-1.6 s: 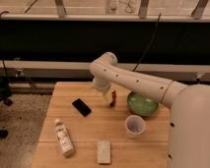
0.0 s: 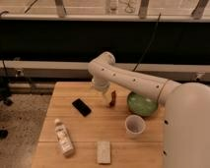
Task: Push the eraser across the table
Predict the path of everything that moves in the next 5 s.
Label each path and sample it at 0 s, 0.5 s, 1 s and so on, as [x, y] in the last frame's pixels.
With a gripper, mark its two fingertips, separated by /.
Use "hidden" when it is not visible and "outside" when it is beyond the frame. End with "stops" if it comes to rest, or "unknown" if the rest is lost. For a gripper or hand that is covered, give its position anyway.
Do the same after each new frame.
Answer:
black rectangular eraser: [82, 108] [82, 108] [82, 108] [82, 108] [82, 108] [82, 108] [82, 108] [81, 107] [80, 107] [78, 106] [76, 105]
robot's right gripper: [108, 103]/[91, 92] [108, 104]/[91, 93] [106, 107]/[89, 97] [100, 108]/[90, 103] [94, 109]/[93, 109] [93, 113]/[91, 112] [92, 115]/[91, 115] [91, 115]/[89, 114] [89, 115]/[87, 114] [86, 114]/[85, 114] [83, 114]/[82, 114]

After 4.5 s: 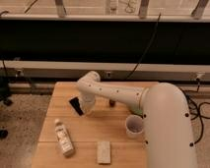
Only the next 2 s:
black rectangular eraser: [78, 106] [76, 105] [74, 105] [72, 104] [71, 103]
robot's right gripper: [86, 114]/[85, 114] [83, 114]/[82, 114] [80, 113]/[79, 113] [78, 113]/[76, 112] [75, 112]/[74, 112]

